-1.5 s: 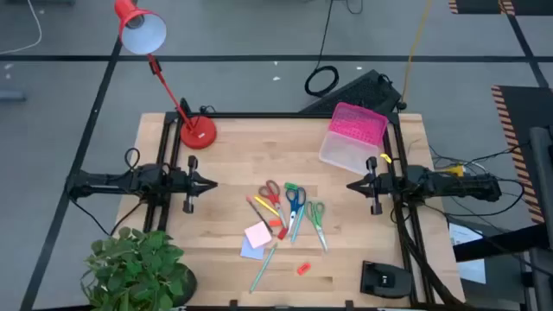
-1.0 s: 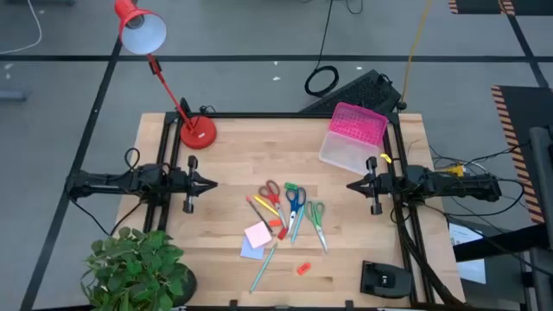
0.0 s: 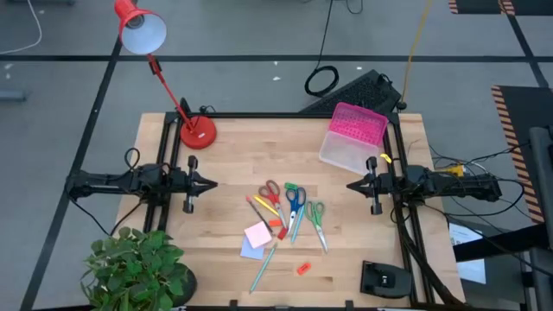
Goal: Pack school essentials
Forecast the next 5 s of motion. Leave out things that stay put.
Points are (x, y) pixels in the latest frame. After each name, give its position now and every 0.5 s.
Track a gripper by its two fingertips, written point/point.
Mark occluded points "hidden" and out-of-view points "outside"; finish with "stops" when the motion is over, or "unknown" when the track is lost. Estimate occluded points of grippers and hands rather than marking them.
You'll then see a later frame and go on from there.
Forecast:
robot's left gripper: (218, 185)/(218, 187) (218, 185)/(218, 187) (218, 185)/(218, 187) (218, 179)/(218, 181) (218, 179)/(218, 181) (218, 179)/(218, 181) (218, 179)/(218, 181) (218, 179)/(218, 181) (218, 178)/(218, 179) (213, 171)/(213, 173) (222, 170)/(222, 172)
robot's right gripper: (346, 188)/(346, 188) (346, 188)/(346, 188) (346, 188)/(346, 188) (346, 188)/(346, 188) (346, 188)/(346, 188) (350, 183)/(350, 183) (357, 173)/(357, 173) (344, 167)/(344, 167) (339, 165)/(339, 165) (331, 185)/(331, 185) (329, 191)/(329, 191)

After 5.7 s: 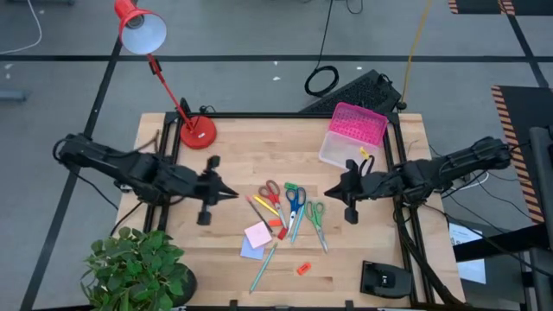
light blue pen: (297, 224) (297, 224) (297, 224) (297, 224) (297, 224) (297, 224) (298, 224) (300, 223) (306, 216) (315, 198) (325, 177)
robot's left gripper: (240, 195)/(240, 197) (248, 195)/(248, 197) (248, 194)/(248, 196) (248, 194)/(248, 196) (248, 194)/(248, 196) (248, 194)/(248, 196) (249, 194)/(249, 196) (252, 193)/(252, 195) (257, 190)/(257, 199) stops
robot's right gripper: (325, 193)/(325, 193) (311, 200)/(311, 200) (302, 217)/(302, 217) (299, 229)/(296, 223) (298, 232)/(294, 226) (299, 234)/(296, 231) (299, 235)/(298, 234) (298, 234)/(297, 233) (305, 218)/(304, 216) (312, 202)/(312, 200) (323, 171)/(323, 169)

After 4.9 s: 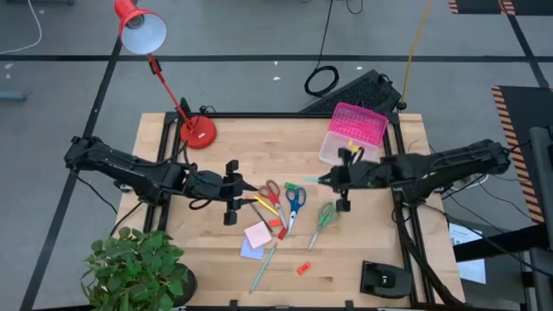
light blue pen: (322, 181) (338, 161) (351, 146) (350, 145) (351, 145) stops
robot's right gripper: (320, 179)/(320, 177) (331, 146)/(332, 145) (343, 141)/(344, 140) (344, 144)/(344, 143) (346, 141)/(347, 140) (349, 143)/(350, 141) (351, 145)/(352, 143) (347, 145)/(350, 139) (329, 168)/(330, 160) (323, 205)/(322, 197) (313, 212)/(311, 203)

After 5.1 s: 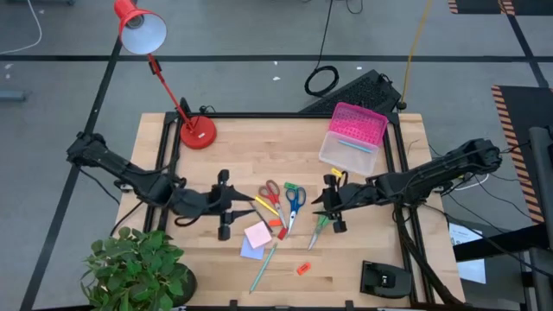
robot's left gripper: (255, 199)/(256, 210) (258, 199)/(259, 209) (256, 212)/(254, 221) (257, 210)/(254, 217) (258, 205)/(255, 212) (257, 204)/(253, 211) (255, 204)/(252, 211) (253, 208)/(252, 209) (252, 208)/(251, 209) (250, 204)/(249, 204) (260, 192)/(260, 192)
robot's right gripper: (313, 212)/(312, 204) (314, 214)/(313, 206) (315, 214)/(313, 206) (314, 214)/(313, 206) (315, 214)/(313, 206) (314, 214)/(312, 206) (314, 214)/(312, 206) (313, 214)/(312, 206) (313, 214)/(311, 205) (305, 199)/(306, 191) (291, 203)/(292, 195)

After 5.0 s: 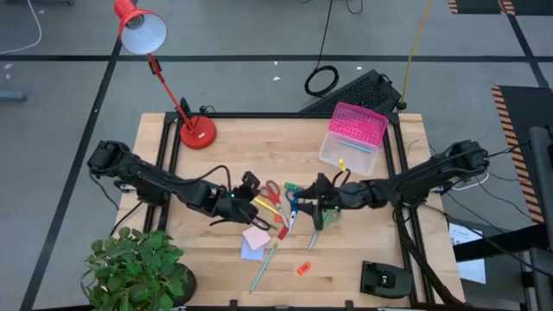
dark pencil with pink eraser: (259, 219) (259, 219) (259, 219) (259, 219) (259, 219) (262, 219) (263, 219) (267, 218) (269, 213) (270, 211) (278, 207)
robot's left gripper: (260, 192)/(260, 192) (251, 207)/(249, 213) (252, 210)/(250, 217) (251, 212)/(249, 219) (251, 212)/(250, 219) (252, 217)/(251, 218) (252, 216)/(251, 217) (260, 214)/(260, 215) (264, 209)/(263, 210) (264, 207)/(264, 209) (273, 201)/(271, 207)
robot's right gripper: (291, 203)/(292, 195) (289, 206)/(291, 198) (289, 207)/(291, 198) (289, 207)/(291, 198) (289, 207)/(291, 198) (289, 207)/(290, 197) (288, 204)/(290, 195) (288, 209)/(290, 198) (271, 219)/(273, 206) (270, 211)/(270, 211) (277, 209)/(277, 208)

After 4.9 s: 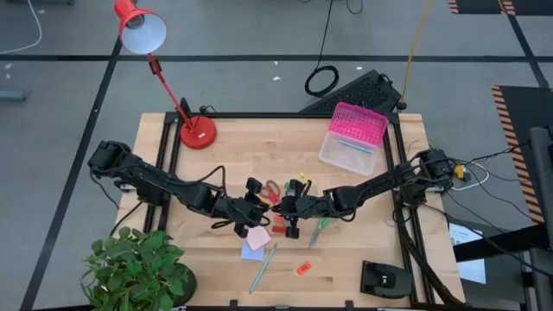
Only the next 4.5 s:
dark pencil with pink eraser: (273, 209) (300, 199) (311, 195) (321, 191) (325, 191) (323, 192) (321, 193) (302, 184) (288, 186) (287, 190)
robot's left gripper: (270, 204)/(269, 208) (274, 187)/(277, 203) (285, 170)/(287, 188) (303, 183)/(304, 200) (325, 189)/(325, 211) (330, 192)/(330, 205) (329, 198)/(329, 200) (308, 185)/(308, 186) (269, 179)/(269, 180) (268, 182)/(268, 183)
robot's right gripper: (273, 210)/(273, 210) (301, 199)/(301, 199) (319, 189)/(319, 188) (324, 189)/(324, 188) (320, 192)/(320, 191) (319, 193)/(319, 191) (319, 193)/(319, 191) (321, 194)/(322, 180) (315, 184)/(320, 170) (297, 193)/(302, 178)

